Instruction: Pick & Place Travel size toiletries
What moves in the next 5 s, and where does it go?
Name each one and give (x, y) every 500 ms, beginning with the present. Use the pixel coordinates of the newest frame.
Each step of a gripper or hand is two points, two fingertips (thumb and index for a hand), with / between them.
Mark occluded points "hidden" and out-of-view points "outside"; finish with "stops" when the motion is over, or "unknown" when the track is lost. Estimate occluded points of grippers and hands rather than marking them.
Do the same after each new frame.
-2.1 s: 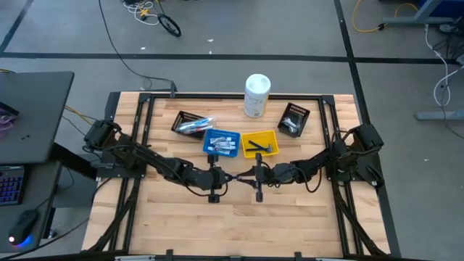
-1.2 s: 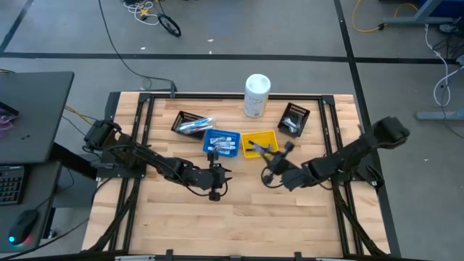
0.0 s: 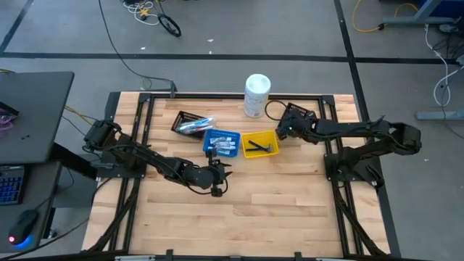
robot's left gripper: (231, 166)/(232, 172) (231, 165)/(232, 171) (231, 165)/(232, 171) (231, 165)/(232, 171) (230, 162)/(231, 168) (202, 136)/(205, 141) (173, 126)/(176, 131) (172, 132)/(175, 136) stops
robot's right gripper: (286, 121)/(290, 119) (282, 120)/(286, 118) (271, 118)/(274, 116) (266, 125)/(269, 122) (258, 138)/(261, 135) (261, 139)/(262, 135) (282, 148)/(281, 142) (289, 151)/(289, 146) (288, 155)/(287, 150) stops

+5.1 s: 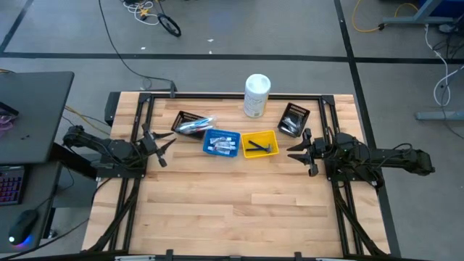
blue plastic basket: (222, 143) (222, 143) (222, 143) (222, 143) (222, 143) (222, 143) (222, 143) (232, 159) (232, 166) (243, 173) (285, 184)
yellow basket with razors: (260, 144) (260, 144) (260, 144) (260, 144) (260, 144) (260, 144) (260, 144) (267, 144) stops
white toothpaste tube: (220, 140) (220, 140) (220, 140) (220, 140) (220, 140) (220, 140) (220, 140) (231, 158) hidden hidden (226, 161)
white toothpaste tube: (225, 144) (225, 144) (225, 144) (225, 144) (225, 144) (225, 144) (225, 144) (234, 161) hidden hidden (243, 175)
white toothpaste tube: (219, 150) (219, 150) (219, 150) (219, 150) (219, 150) (219, 150) (219, 150) (228, 167) (232, 179) (233, 185) (232, 185)
white toothpaste tube: (225, 147) (225, 147) (225, 147) (225, 147) (225, 147) (225, 147) (225, 147) (236, 165) (257, 174) (270, 178) hidden
hand on the left: outside outside outside outside outside outside (228, 163)/(221, 149) (240, 174)/(236, 165) (227, 175)/(222, 166) (229, 181)/(226, 171) (254, 190)/(253, 175)
hand on the right: outside outside outside outside outside outside (254, 183)/(259, 181) (259, 182)/(262, 175) (264, 182)/(264, 174) (267, 184)/(267, 176) (296, 188)/(304, 187)

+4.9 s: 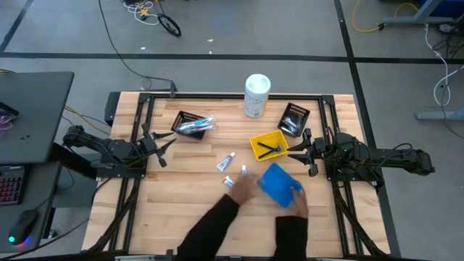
blue plastic basket: (280, 185) (307, 178) stops
white toothpaste tube: (232, 185) (231, 184) hidden hidden (191, 181) stops
white toothpaste tube: hidden (269, 178) (268, 178) (273, 177) (245, 189) (242, 197) (241, 198) (240, 197) (239, 196) (243, 190) (245, 186)
hand on the left: (257, 192)/(257, 177) (240, 183)/(240, 167) (237, 187)/(239, 177) (209, 181)/(207, 170) (238, 197)/(235, 183) (237, 202)/(236, 191) (235, 202)/(237, 194) (235, 200)/(237, 193) (236, 199)/(237, 192) outside outside
hand on the right: (292, 188)/(299, 186) (313, 187)/(323, 194) (262, 186)/(267, 176) (272, 182)/(274, 173) (256, 194)/(253, 186) (249, 200)/(247, 192) (246, 202)/(243, 194) (244, 200)/(241, 193) (242, 198)/(240, 192) outside outside

